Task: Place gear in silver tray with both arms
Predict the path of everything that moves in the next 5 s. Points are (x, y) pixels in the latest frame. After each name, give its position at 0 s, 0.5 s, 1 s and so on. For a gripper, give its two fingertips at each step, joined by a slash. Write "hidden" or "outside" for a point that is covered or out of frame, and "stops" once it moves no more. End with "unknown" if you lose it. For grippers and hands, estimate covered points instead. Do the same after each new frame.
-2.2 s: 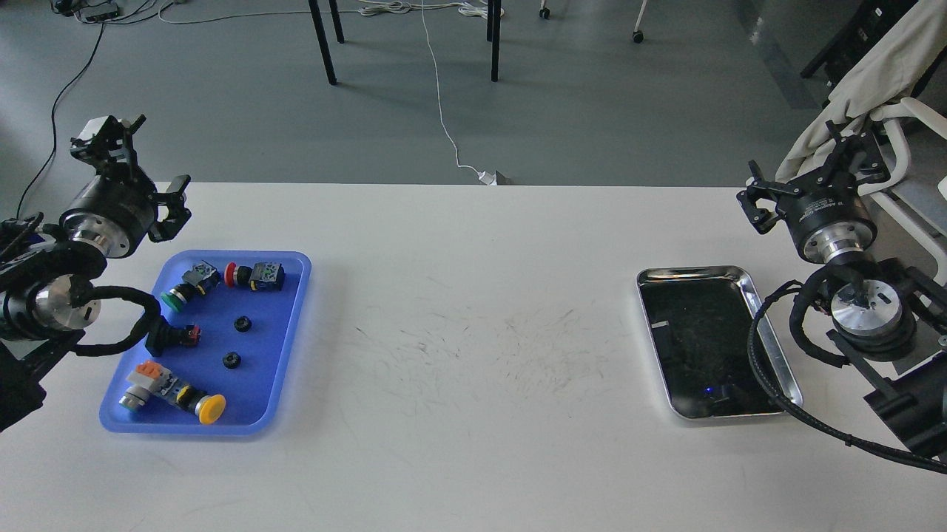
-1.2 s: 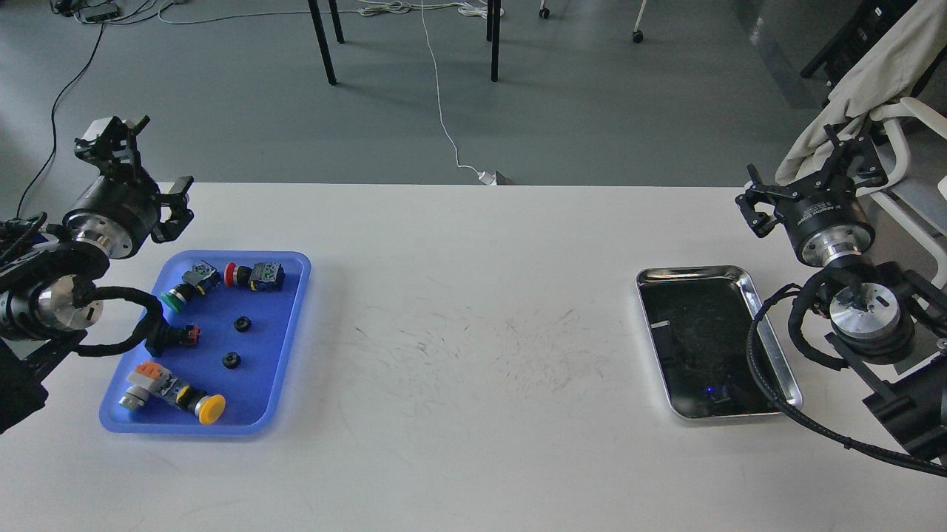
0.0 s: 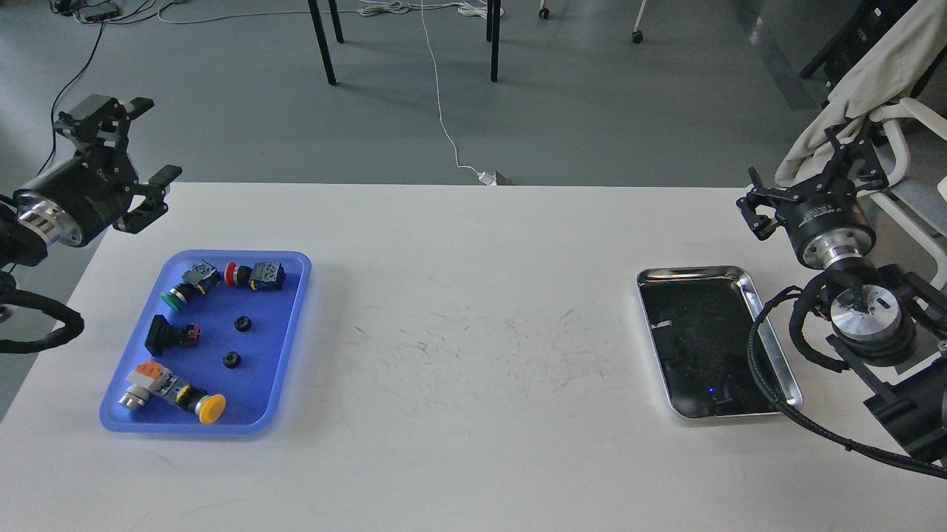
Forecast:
robot's left gripper: (139, 103)/(170, 165) (119, 76)/(142, 143) (197, 113)/(174, 150) (239, 208)/(192, 201) (268, 266)/(228, 235) (293, 283)/(254, 254) (278, 314)/(243, 286) (270, 341)/(239, 306) (268, 330)/(236, 296) (265, 325)/(231, 293) (264, 337)/(237, 309)
robot's right gripper: (828, 130)/(756, 165) (826, 138)/(756, 173) (823, 140)/(753, 175) (819, 141)/(750, 177) (825, 138)/(756, 176) (827, 137)/(759, 175) (825, 139)/(758, 178) (823, 141)/(756, 179) (822, 141)/(755, 180) stops

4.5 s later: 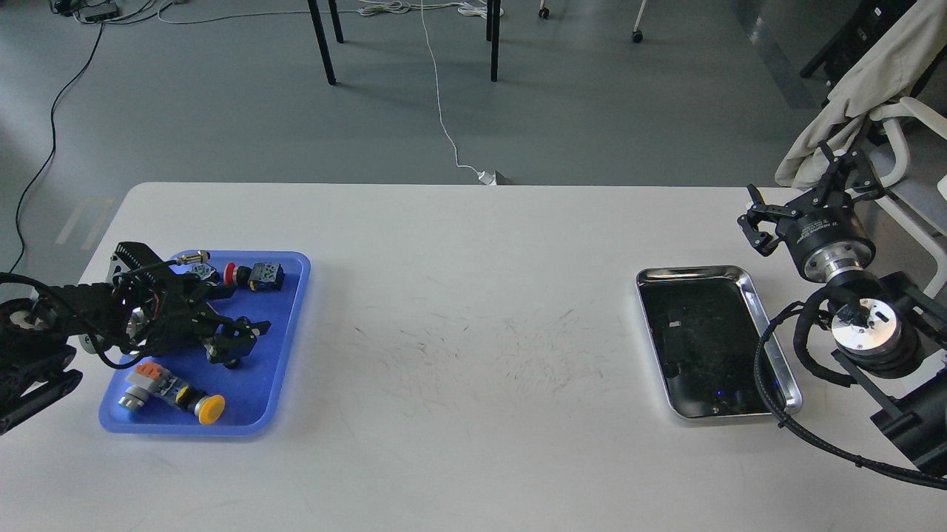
small black gear: (243, 324) (243, 324) (243, 324) (243, 324) (240, 318) (254, 292) (362, 273) (477, 317) (552, 348) (559, 351) (548, 351)
robot's left gripper: (267, 326)/(234, 294) (264, 337)/(238, 310) (252, 333)/(236, 316) (247, 334)/(237, 324) (241, 331)/(237, 327) (242, 300)/(238, 296) (364, 265)/(361, 259) (483, 332)/(481, 325) (560, 360)/(558, 353) (561, 352)/(558, 344) (555, 357)/(548, 342)
robot's right gripper: (822, 143)/(755, 182) (815, 144)/(751, 185) (811, 145)/(747, 186) (809, 145)/(746, 186) (811, 146)/(748, 187) (803, 153)/(743, 194) (788, 159)/(731, 201) (835, 123)/(770, 166) (855, 108)/(785, 151) stops

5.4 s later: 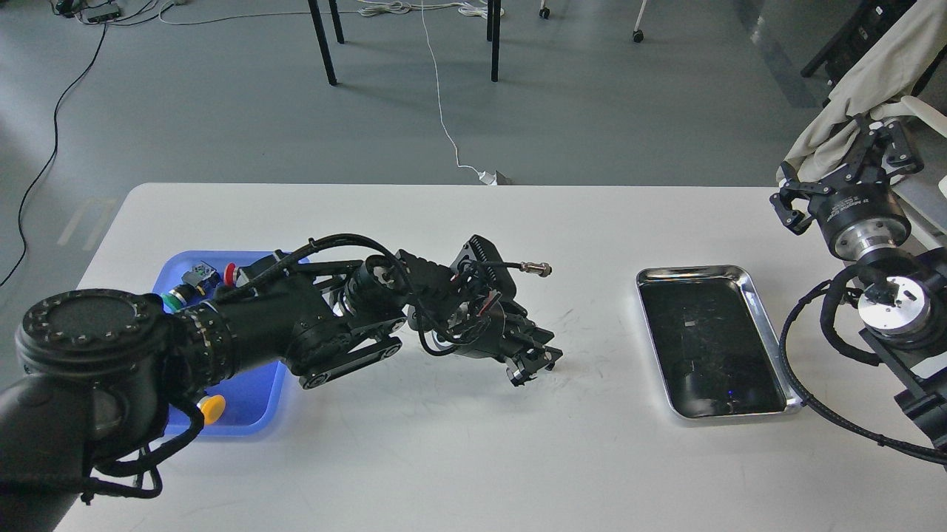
small black gear: (546, 355) (540, 378) stops
robot's left gripper: (558, 357)/(549, 340) (580, 338)/(564, 315) (588, 208)/(552, 188) (452, 58)/(413, 72) outside/(274, 34) outside/(211, 54) (110, 35)/(149, 98) (86, 44)/(127, 106) (76, 40)/(120, 103) (74, 41)/(118, 104) (64, 42)/(109, 104)
robot's right gripper: (858, 116)/(789, 159) (859, 131)/(799, 180) (833, 134)/(791, 194) (766, 142)/(765, 200) (699, 174)/(727, 214) (627, 231)/(668, 240) (586, 312)/(622, 281) (567, 363)/(586, 313) (541, 388)/(549, 331) (548, 385)/(554, 332) (556, 385)/(561, 333)

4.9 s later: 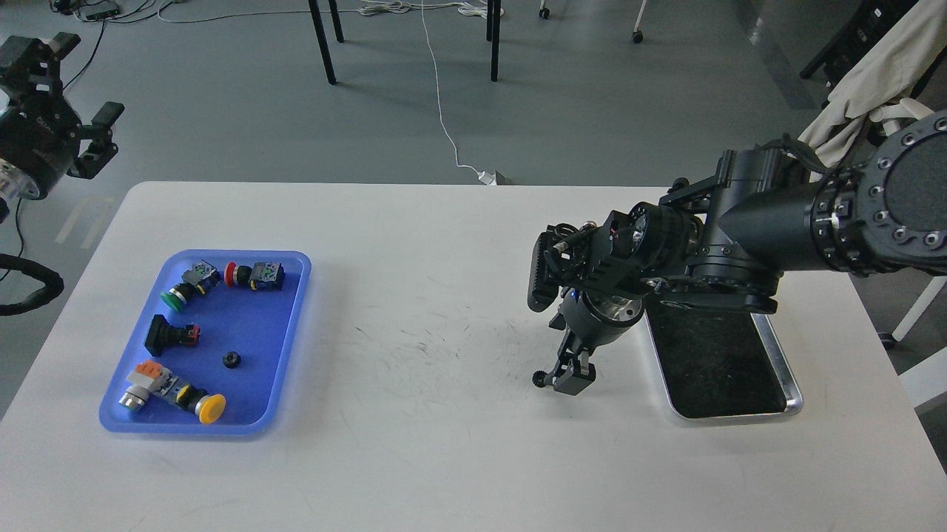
robot's left gripper: (64, 41)/(109, 104) (64, 42)/(108, 105) (60, 41)/(104, 104) (62, 42)/(107, 104) (56, 43)/(101, 106) (53, 46)/(98, 108) (52, 46)/(97, 108) stops
robot's right gripper: (555, 383)/(560, 331) (556, 376)/(567, 326) (554, 384)/(564, 334) (531, 395)/(541, 343) (542, 408)/(549, 356) (550, 406)/(558, 358) (554, 402)/(563, 357) (541, 394)/(549, 358) (543, 393)/(549, 363) (543, 387)/(548, 364) (545, 382)/(548, 366)

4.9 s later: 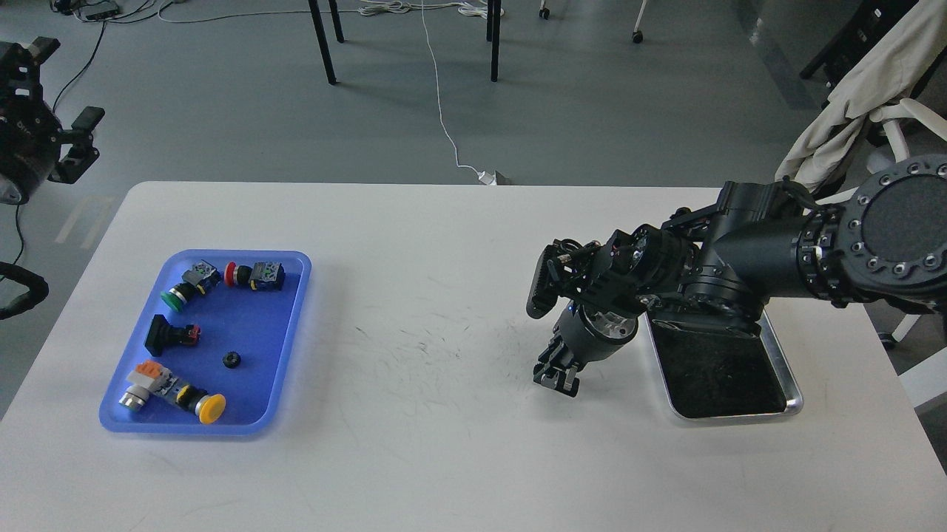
small black gear: (540, 371) (545, 365) (582, 333) (618, 300) (683, 296) (713, 305) (711, 305) (693, 310) stops
robot's left gripper: (44, 46)/(90, 108) (42, 48)/(88, 110) (51, 62)/(94, 123) (61, 69)/(103, 129) (65, 71)/(106, 131) (59, 70)/(101, 130) (55, 71)/(97, 131) (55, 71)/(97, 131) (58, 73)/(100, 133) (58, 73)/(100, 133) (51, 75)/(92, 135)
robot's right gripper: (544, 383)/(548, 365) (547, 373)/(548, 371) (541, 344)/(541, 343) (578, 310)/(578, 309) (691, 294)/(691, 293) (719, 307)/(719, 306) (715, 304)/(716, 302) (691, 310)/(695, 304) (694, 317)/(703, 302) (687, 314)/(703, 288) (648, 254)/(682, 224)

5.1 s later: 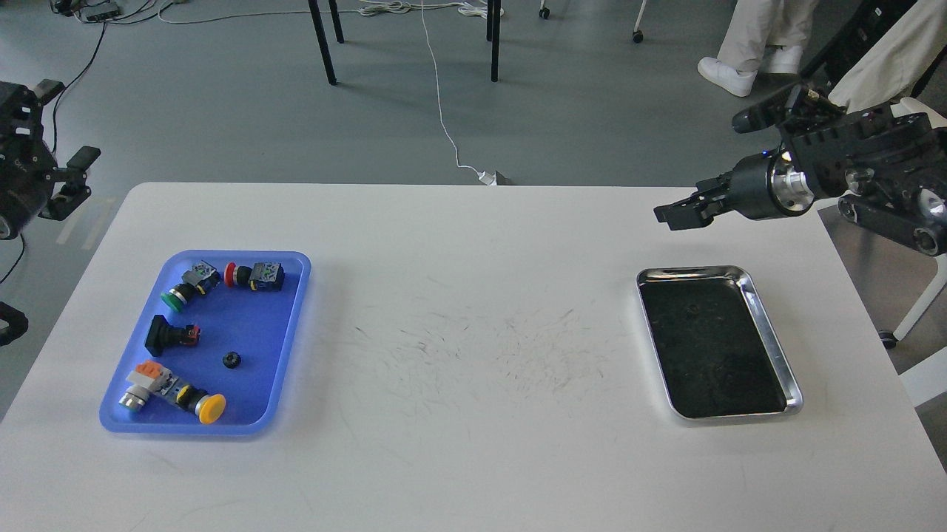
robot's left gripper: (49, 82)/(88, 142) (38, 101)/(66, 160) (48, 103)/(71, 162) (73, 120)/(82, 175) (93, 154)/(88, 202) (159, 164)/(135, 197) (179, 212)/(138, 218) (213, 267)/(174, 265) (251, 320)/(219, 290) (276, 335)/(245, 302) (274, 350)/(243, 318)
robot's right gripper: (655, 227)/(694, 201) (742, 148)/(789, 144) (841, 93)/(870, 125) (943, 101)/(933, 158) (828, 132)/(816, 186) (783, 168)/(769, 218) (779, 164)/(766, 214) (775, 167)/(762, 217) (775, 168)/(763, 218) (781, 167)/(769, 217) (785, 166)/(772, 217)

